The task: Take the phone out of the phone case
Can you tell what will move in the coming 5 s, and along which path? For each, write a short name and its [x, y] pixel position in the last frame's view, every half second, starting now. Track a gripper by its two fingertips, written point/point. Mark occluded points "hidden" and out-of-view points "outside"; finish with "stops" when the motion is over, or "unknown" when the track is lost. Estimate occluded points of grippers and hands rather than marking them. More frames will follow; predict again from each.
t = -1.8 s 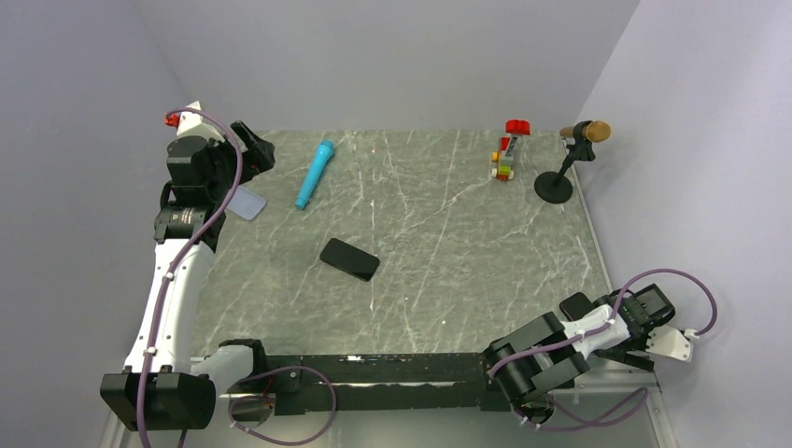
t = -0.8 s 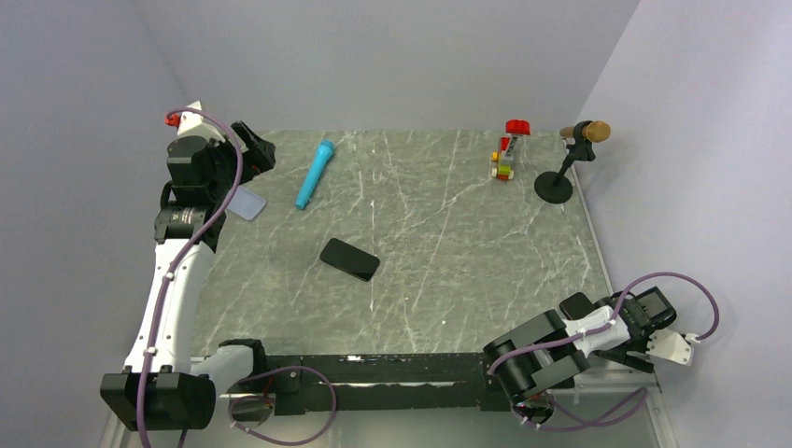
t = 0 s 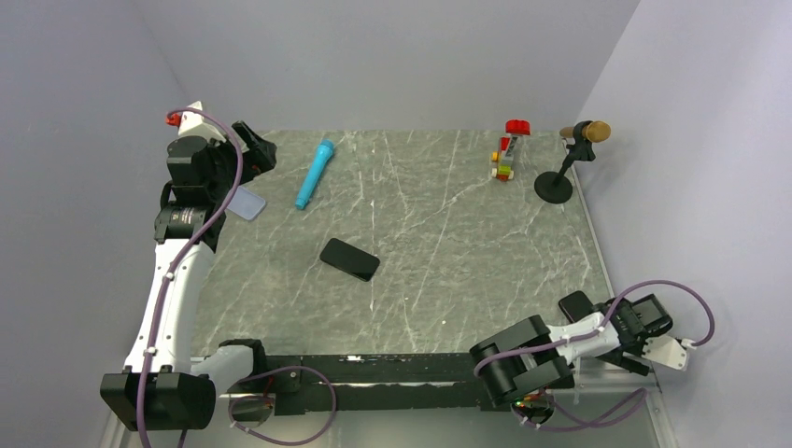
black phone with purple edge: [584, 316] [572, 298] [557, 279] [549, 273] [547, 274] [547, 274] [546, 272] [521, 261] [486, 246] stops
black phone case: [584, 316] [572, 298] [557, 279] [549, 273] [547, 274] [547, 274] [546, 272] [521, 261] [486, 246] stops
robot's left gripper: [239, 159]/[273, 145] [240, 157]/[274, 144] [241, 156]/[275, 142] [245, 158]/[278, 145] [247, 158]/[279, 145] [249, 158]/[281, 146] [248, 158]/[281, 146] [253, 156]/[285, 145] [295, 155]/[320, 151] stops
robot's right gripper: [622, 315]/[612, 351] [577, 276]/[576, 312] [509, 252]/[525, 284] [527, 249]/[547, 279] [545, 263]/[562, 295] [539, 260]/[557, 290] [537, 264]/[555, 286] [522, 260]/[541, 280] [502, 229]/[505, 231] [493, 229]/[515, 256] [481, 231]/[500, 258]

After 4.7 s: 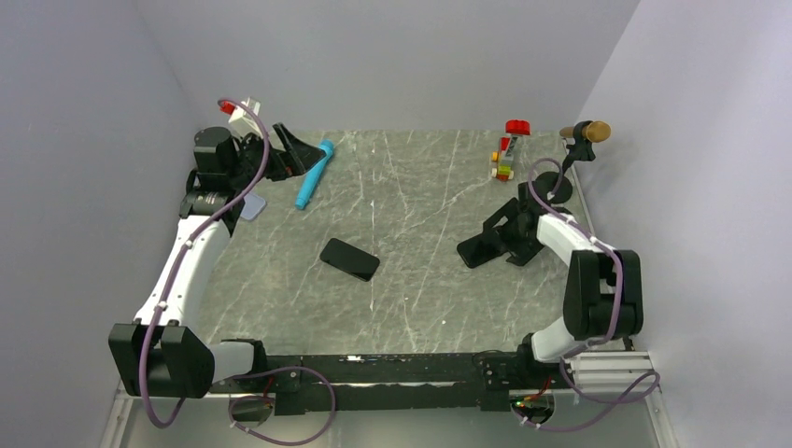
black phone with purple edge: [485, 246] [485, 246] [480, 245] [468, 251] [435, 242] [406, 247] [386, 259] [373, 266] [368, 272] [374, 268] [378, 263]
black phone case: [485, 246] [485, 246] [480, 245] [468, 251] [435, 242] [406, 247] [386, 259] [373, 266] [368, 272] [374, 268] [378, 263]
robot's left gripper: [299, 157]/[324, 152] [297, 155]/[322, 150] [294, 155]/[319, 150] [316, 166]/[342, 163] [357, 247]/[381, 250] [379, 256]/[399, 260] [383, 261]/[384, 261] [367, 270]/[368, 271] [360, 275]/[361, 276] [369, 271]/[369, 271] [371, 265]/[371, 265]
robot's right gripper: [485, 233]/[507, 258] [482, 232]/[500, 258] [484, 238]/[495, 254] [471, 238]/[488, 256] [432, 230]/[449, 245] [404, 232]/[419, 247] [384, 244]/[400, 258] [392, 236]/[421, 241] [410, 255]/[430, 252] [395, 246]/[399, 247] [383, 246]/[382, 246]

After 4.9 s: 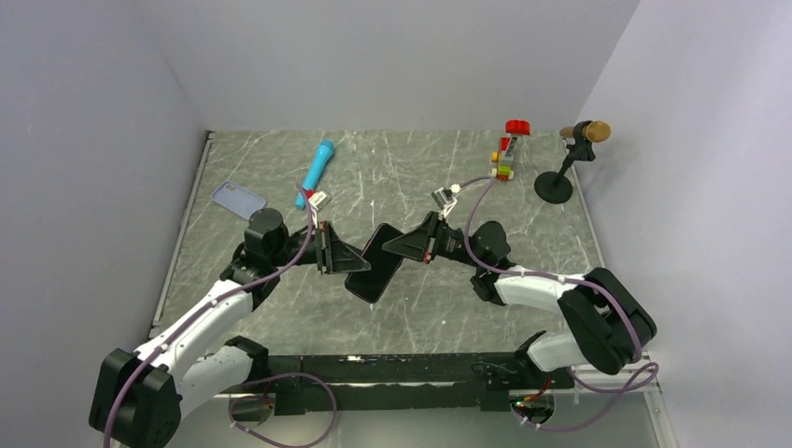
black phone with purple edge: [376, 262] [387, 264] [397, 262] [402, 260] [399, 255] [395, 249] [392, 244] [388, 238] [386, 235] stops
black phone case: [376, 262] [387, 264] [397, 262] [402, 260] [399, 255] [395, 249] [392, 244] [388, 238] [386, 235] stops
robot's right gripper: [382, 246]/[382, 247] [399, 244]/[400, 244] [411, 243]/[411, 244] [409, 244]/[409, 244] [407, 237]/[408, 238] [400, 232]/[400, 233] [391, 222]/[390, 223] [391, 218]/[390, 218] [386, 211]/[385, 212] stops

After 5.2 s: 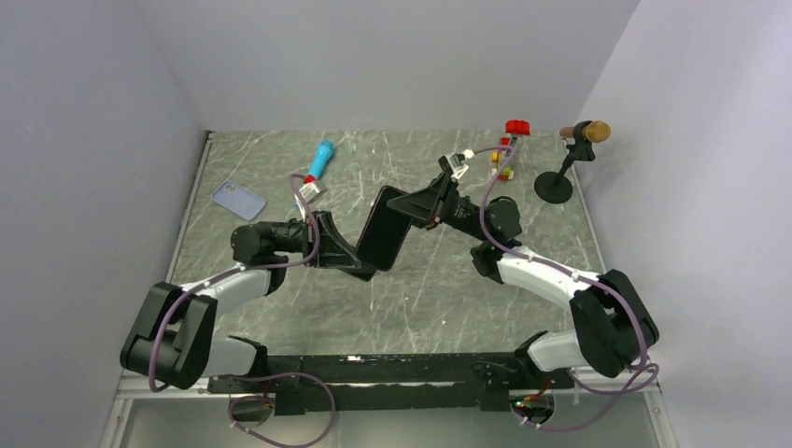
black phone with purple edge: [385, 228] [384, 234] [382, 241] [381, 247] [382, 256] [388, 253] [393, 250] [394, 251] [395, 249] stops
black phone case: [385, 228] [384, 234] [382, 241] [381, 247] [382, 256] [388, 253] [393, 250] [394, 251] [395, 249] stops
robot's left gripper: [363, 261]/[363, 261] [360, 262]/[360, 262] [359, 262]/[356, 269] [356, 254]/[352, 276] [365, 259]/[360, 280] [367, 270]/[358, 290] [374, 272]/[364, 291] [376, 273]/[369, 286] [374, 282]/[371, 287] [378, 277]/[375, 284] [385, 272]/[386, 276]
robot's right gripper: [386, 203]/[383, 206] [387, 203]/[382, 206] [385, 207]/[381, 211] [380, 220]/[379, 222] [380, 229]/[379, 230] [390, 221]/[388, 223] [391, 222]/[389, 224] [391, 223]/[389, 225] [390, 222]/[388, 224] [385, 215]/[383, 216] [377, 214]/[376, 214]

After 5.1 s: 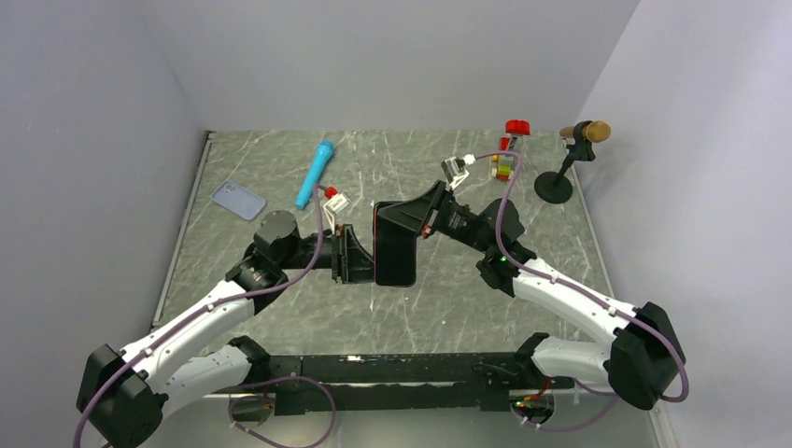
black phone with purple edge: [395, 244] [389, 239] [396, 247] [412, 258] [415, 261] [415, 261] [415, 264] [415, 266] [414, 266] [412, 261] [407, 254]
black phone case: [395, 244] [389, 239] [396, 247] [412, 258] [415, 261] [415, 261] [415, 264] [415, 266] [414, 266] [412, 261] [407, 254]
robot's left gripper: [389, 272]/[390, 273] [380, 257]/[381, 258] [370, 258]/[381, 266] [352, 262]/[368, 278] [387, 288]/[390, 300] [394, 291]/[398, 298] [393, 291]/[397, 296] [382, 274]/[388, 282] [394, 285]/[395, 290] [404, 291]/[406, 295] [403, 284]/[403, 284]
robot's right gripper: [377, 212]/[377, 213] [376, 207]/[377, 209] [383, 215]/[383, 217] [400, 226]/[401, 227] [401, 230]/[402, 230] [401, 230]/[402, 230] [399, 230]/[400, 230] [397, 236]/[397, 236] [397, 233]/[397, 233] [394, 232]/[395, 232] [393, 227]/[394, 227]

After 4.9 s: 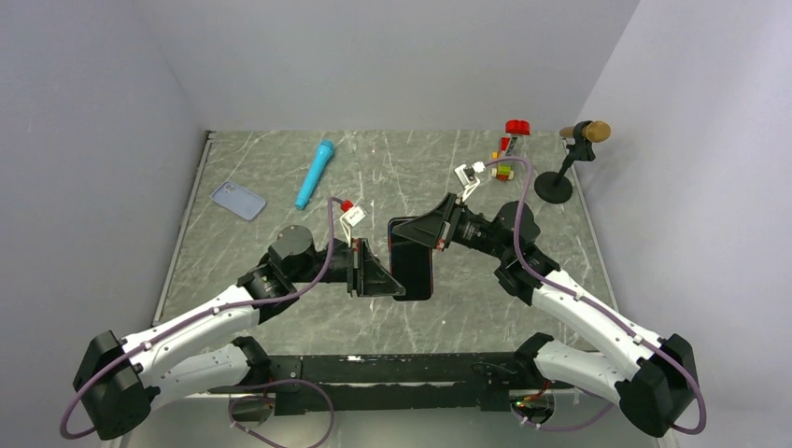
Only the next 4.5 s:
black phone with purple edge: [411, 259] [386, 232] [366, 212] [358, 205] [356, 202] [357, 210] [355, 217] [353, 251] [323, 281] [326, 286]
black phone case: [411, 259] [386, 232] [366, 212] [358, 205] [356, 202] [357, 210] [355, 202] [376, 182] [426, 204] [425, 204]
robot's left gripper: [405, 287]/[405, 287] [391, 263]/[392, 263] [366, 238]/[366, 238] [364, 237]/[364, 237] [362, 232]/[361, 231] [363, 243]/[363, 243] [363, 246]/[363, 245] [355, 270]/[356, 270] [335, 295]/[335, 294] [338, 303]/[338, 303]
robot's right gripper: [393, 228]/[394, 228] [391, 229]/[394, 229] [401, 234]/[401, 236] [383, 244]/[383, 244] [373, 239]/[372, 239] [366, 234]/[366, 234] [353, 227]/[354, 227] [384, 199]/[386, 200] [423, 219]/[425, 221] [421, 221]/[424, 223]

